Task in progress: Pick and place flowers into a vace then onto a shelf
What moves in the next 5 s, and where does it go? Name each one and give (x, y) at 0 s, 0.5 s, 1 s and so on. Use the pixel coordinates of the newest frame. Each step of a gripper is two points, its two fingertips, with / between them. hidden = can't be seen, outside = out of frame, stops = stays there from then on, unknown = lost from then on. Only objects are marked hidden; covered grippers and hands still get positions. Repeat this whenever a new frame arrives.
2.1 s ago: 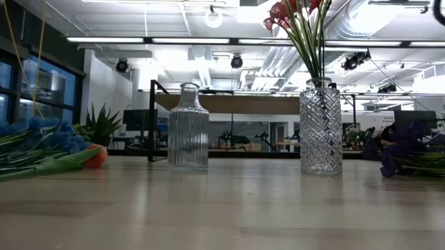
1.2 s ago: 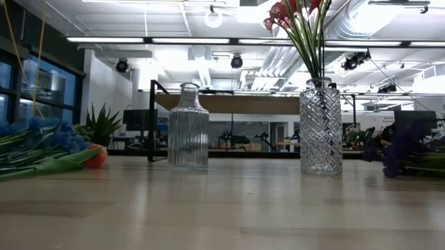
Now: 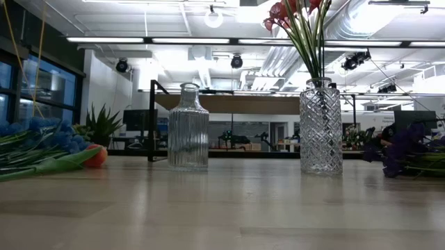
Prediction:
orange tulip with green leaves: hidden hidden hidden hidden hidden hidden hidden hidden hidden (434, 106) (425, 54)
purple flower bunch: (418, 153) (404, 155) (401, 155) stops

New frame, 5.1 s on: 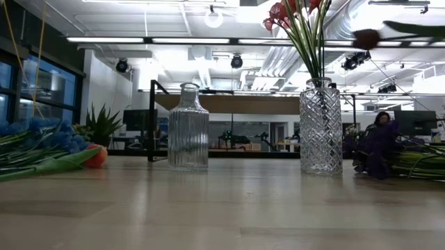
orange tulip with green leaves: (421, 35) (382, 10) hidden hidden hidden hidden hidden hidden hidden hidden (346, 5)
robot's right gripper: outside (364, 23)/(364, 23) outside outside outside outside outside outside outside outside outside

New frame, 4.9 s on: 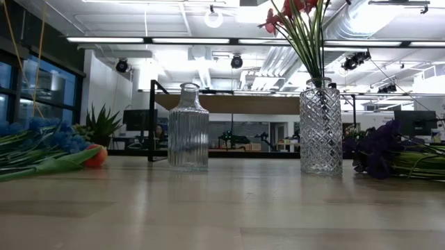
orange tulip with green leaves: (348, 2) (334, 8) (325, 9) (338, 7) (359, 8) (367, 14) (375, 21) (380, 23) (368, 17) (346, 20) (330, 28)

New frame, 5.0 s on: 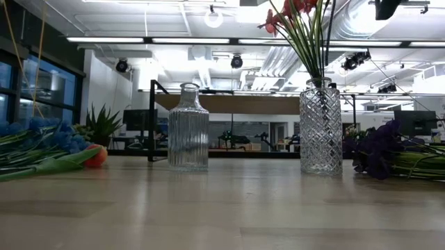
orange tulip with green leaves: (330, 28) (328, 31) (328, 31) (329, 32) (331, 34) (332, 36) (331, 36) (328, 36) (325, 35) (324, 35) (330, 38)
robot's right gripper: outside outside outside outside (330, 4)/(330, 4) (328, 13)/(328, 13) (328, 14)/(328, 14) (326, 14)/(326, 14) (324, 12)/(324, 12) (324, 6)/(324, 12) outside/(325, 8)

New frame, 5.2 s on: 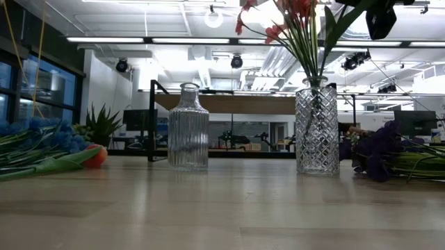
robot's right gripper: outside/(327, 3) outside/(331, 8) (336, 2)/(333, 18) outside/(343, 20) outside/(374, 10) outside outside outside outside outside outside

